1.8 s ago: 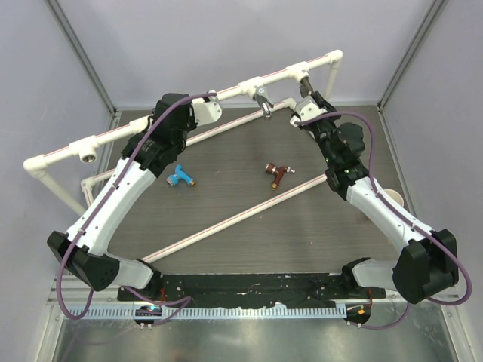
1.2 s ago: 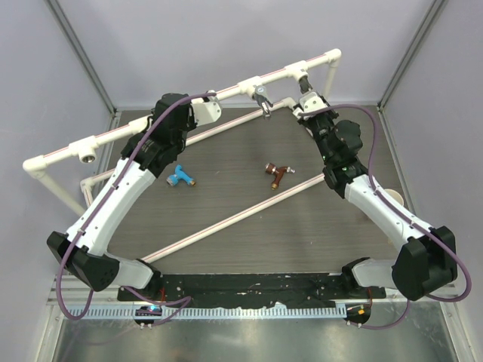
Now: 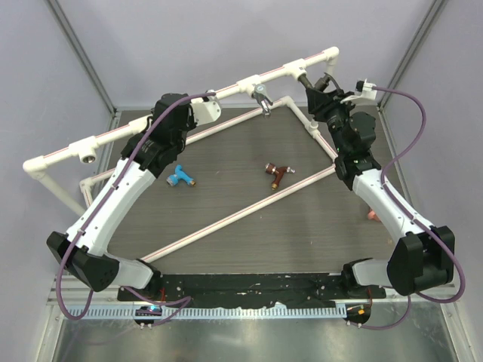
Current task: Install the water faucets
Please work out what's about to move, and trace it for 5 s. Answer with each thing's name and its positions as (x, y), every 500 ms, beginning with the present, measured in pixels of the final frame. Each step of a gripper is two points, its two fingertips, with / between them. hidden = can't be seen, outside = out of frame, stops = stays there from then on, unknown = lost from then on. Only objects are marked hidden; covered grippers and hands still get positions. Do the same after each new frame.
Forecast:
white pipe frame: (186, 147) (185, 147) (185, 146) (185, 147) (187, 149) (188, 151) (186, 151) (186, 151) (186, 151) (191, 154) (194, 156)
dark gray metal lever faucet: (318, 85) (319, 84) (320, 84) (320, 85) (320, 89) (319, 93) (317, 92) (320, 91) (323, 93) (329, 103) (333, 110)
robot's left gripper: (164, 106)/(171, 115) (165, 106)/(171, 115) (164, 105)/(171, 114) (164, 105)/(171, 115) (167, 107)/(174, 117) (166, 110)/(173, 119) (165, 110)/(172, 119) (165, 110)/(171, 119) (166, 110)/(172, 120) (170, 112)/(177, 122) (174, 113)/(180, 123)
robot's right gripper: (310, 90)/(315, 91) (309, 88)/(312, 91) (309, 84)/(309, 88) (310, 85)/(309, 89) (312, 95)/(318, 95) (311, 100)/(318, 97) (307, 97)/(315, 96) (308, 93)/(311, 96) (312, 92)/(310, 96) (318, 86)/(312, 99) (324, 101)/(319, 117)

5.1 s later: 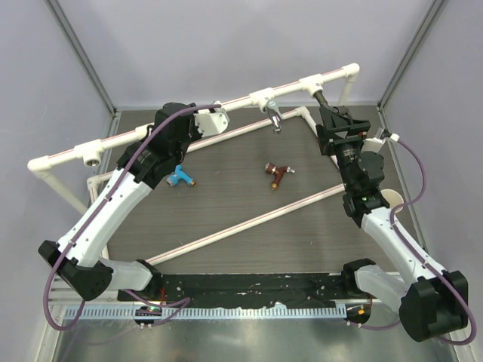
dark gray metal lever faucet: (334, 112) (334, 112) (334, 112) (333, 114) (329, 115) stops
robot's right gripper: (321, 109)/(318, 125) (314, 138)/(332, 146) (325, 133)/(356, 118) (321, 123)/(343, 105) (324, 116)/(334, 111) (318, 111)/(321, 114) (328, 103)/(321, 114) (339, 125)/(348, 138) (342, 143)/(375, 136) (329, 133)/(354, 111) (330, 125)/(338, 116)

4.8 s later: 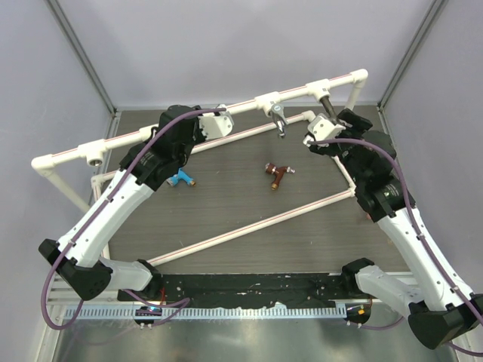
dark gray metal lever faucet: (328, 119) (328, 116) (334, 109) (338, 113) (338, 113) (336, 114) (335, 114) (331, 115) (321, 114) (324, 114) (331, 122)
robot's right gripper: (327, 129)/(346, 109) (329, 123)/(337, 118) (329, 118)/(334, 120) (343, 118)/(346, 127) (349, 128)/(377, 127) (323, 136)/(347, 116) (333, 123)/(349, 110) (325, 119)/(332, 117) (323, 113)/(324, 116) (334, 108)/(328, 117) (341, 120)/(340, 131)

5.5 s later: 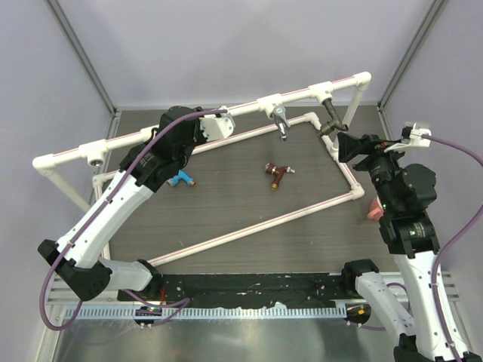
dark gray metal lever faucet: (331, 122) (331, 122) (331, 122) (328, 122) (326, 121) (327, 117) (328, 115) (331, 117) (332, 118) (333, 116) (335, 113)
robot's right gripper: (341, 133)/(364, 135) (341, 139)/(367, 122) (333, 142)/(349, 120) (332, 131)/(341, 119) (331, 127)/(341, 123) (329, 121)/(335, 124) (324, 119)/(324, 124) (328, 137)/(344, 141) (333, 147)/(358, 139) (320, 124)/(343, 112) (329, 107)/(340, 106)

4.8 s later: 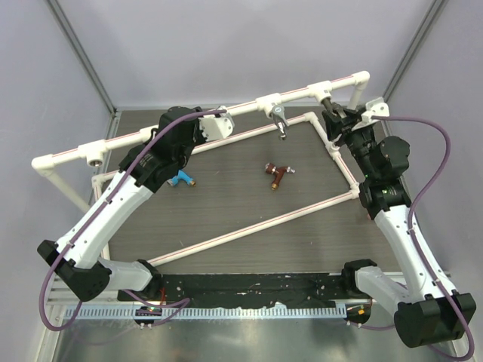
dark gray metal lever faucet: (334, 112) (337, 114) (338, 116) (338, 117) (337, 117) (336, 121) (335, 126) stops
robot's right gripper: (325, 111)/(336, 107) (337, 104)/(343, 109) (352, 107)/(359, 115) (367, 98)/(383, 105) (359, 102)/(376, 107) (335, 123)/(348, 127) (329, 128)/(341, 131) (352, 127)/(370, 126) (335, 133)/(353, 127) (334, 135)/(347, 132) (344, 142)/(361, 140)

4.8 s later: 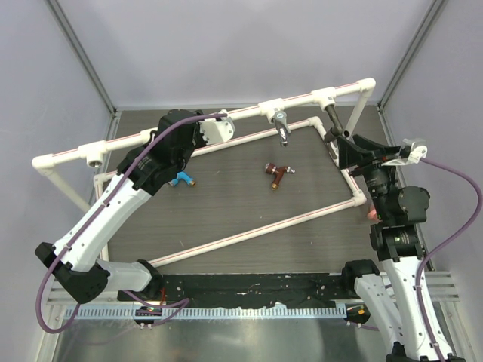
dark gray metal lever faucet: (334, 129) (334, 129) (335, 128) (332, 124) (329, 116) (333, 112) (333, 112) (333, 112) stops
robot's right gripper: (340, 136)/(355, 134) (329, 154)/(344, 153) (321, 147)/(331, 146) (318, 144)/(321, 144) (317, 118)/(320, 118) (354, 97)/(361, 99) (340, 92)/(361, 88) (319, 111)/(337, 102) (332, 106)/(343, 103) (342, 101)/(352, 102) (353, 99)/(366, 104)

